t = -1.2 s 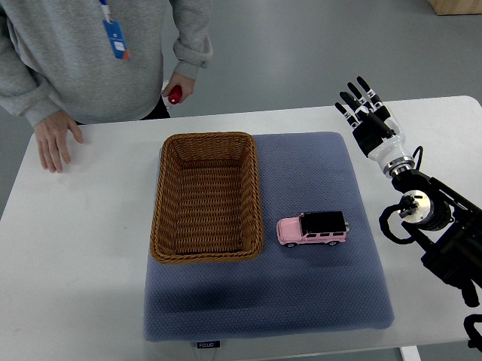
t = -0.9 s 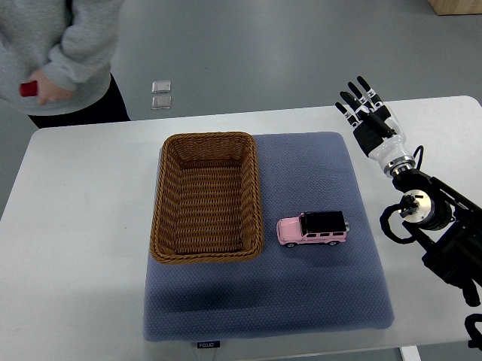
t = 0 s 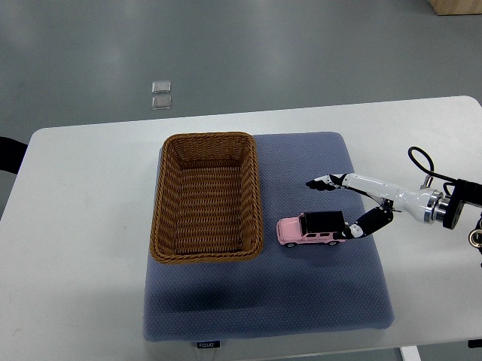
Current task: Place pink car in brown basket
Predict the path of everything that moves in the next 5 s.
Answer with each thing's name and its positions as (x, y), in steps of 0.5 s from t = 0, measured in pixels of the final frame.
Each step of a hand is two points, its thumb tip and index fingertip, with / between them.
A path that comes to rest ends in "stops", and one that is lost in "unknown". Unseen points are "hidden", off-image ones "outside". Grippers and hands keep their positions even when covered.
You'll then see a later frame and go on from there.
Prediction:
pink toy car: (313, 229) (313, 229) (313, 229) (312, 226) (316, 211) (317, 186) (282, 164) (224, 173) (210, 196) (212, 201) (211, 200)
black and white robot hand: (335, 235)/(307, 184) (332, 240)/(309, 195) (331, 242)/(314, 205) (329, 240)/(316, 205) (334, 224)/(324, 189) (336, 198)/(326, 162) (302, 176)/(293, 140) (244, 182)/(234, 147) (228, 201)/(209, 165) (232, 190)/(208, 142) (300, 115)/(302, 67)

